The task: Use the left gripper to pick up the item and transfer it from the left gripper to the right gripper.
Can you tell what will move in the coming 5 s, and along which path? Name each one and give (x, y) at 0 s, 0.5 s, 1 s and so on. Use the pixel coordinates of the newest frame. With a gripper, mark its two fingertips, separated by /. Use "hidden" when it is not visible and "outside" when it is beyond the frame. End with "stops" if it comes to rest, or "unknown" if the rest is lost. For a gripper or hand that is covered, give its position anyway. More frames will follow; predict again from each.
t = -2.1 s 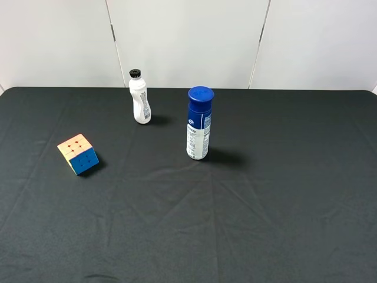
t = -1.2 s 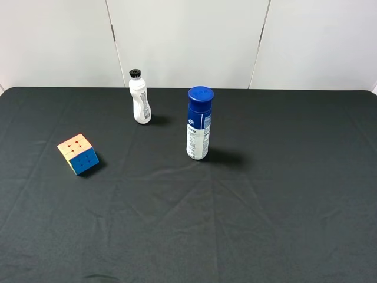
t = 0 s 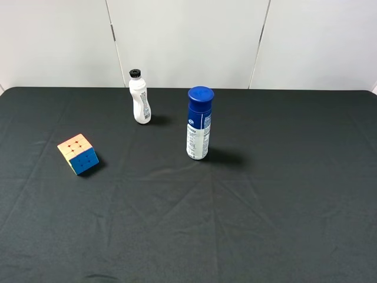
Rubik's cube: (78, 154) (78, 154) (78, 154) (78, 154) (78, 154) (78, 154) (81, 155) (81, 155) (78, 136) (82, 110) (112, 113)
left gripper: outside outside (37, 131)/(21, 109) (59, 149)/(44, 128) (78, 164)/(63, 142) (91, 171)/(73, 149) (89, 169)/(75, 152) (89, 169)/(75, 152) (85, 151)/(72, 134) (97, 124)/(82, 108) (126, 128)/(110, 111)

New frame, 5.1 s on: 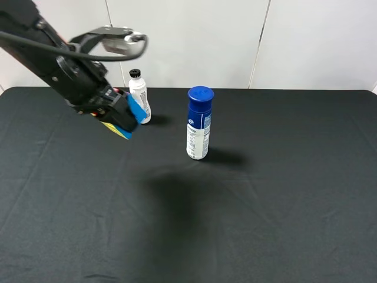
Rubik's cube: (119, 114) (154, 124) (188, 134) (209, 138) (211, 135) (219, 123) (221, 113) (222, 109) (223, 106) stops
left gripper: (134, 130)/(117, 113) (168, 141)/(151, 122) (202, 153)/(184, 131) (223, 158)/(204, 135) (226, 155)/(206, 132) (241, 139)/(217, 119) (246, 125)/(220, 107) (248, 120)/(222, 103) (250, 116)/(223, 100) stops
right gripper: outside outside outside outside outside (311, 153)/(354, 97) (245, 151)/(277, 88) (212, 141)/(243, 79) (200, 137)/(230, 77) (200, 136)/(227, 80) (201, 133)/(220, 87)

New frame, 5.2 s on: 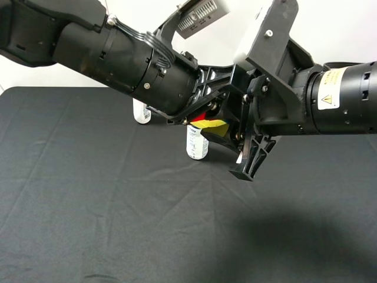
left gripper: (249, 117)/(221, 99) (252, 115)/(214, 96) (252, 111)/(203, 103) (249, 102)/(196, 100) (245, 92)/(187, 93) (231, 83)/(170, 86) (183, 80)/(124, 79) (138, 81)/(82, 75) outside outside outside

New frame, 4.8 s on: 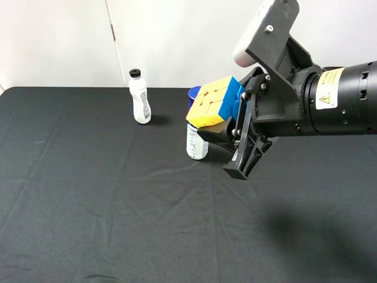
Rubik's cube: (216, 104) (218, 107) (219, 110) (237, 114) (277, 122) (289, 136) (282, 145) (276, 151) (270, 155) stops
right gripper: (197, 132)/(214, 91) (198, 135)/(215, 95) (200, 138)/(216, 99) (218, 139)/(235, 105) (259, 138)/(278, 114) (273, 150)/(292, 129) (267, 159)/(287, 139) (263, 163)/(286, 142) (264, 164)/(293, 140) (289, 155)/(314, 131) (314, 147)/(335, 122)

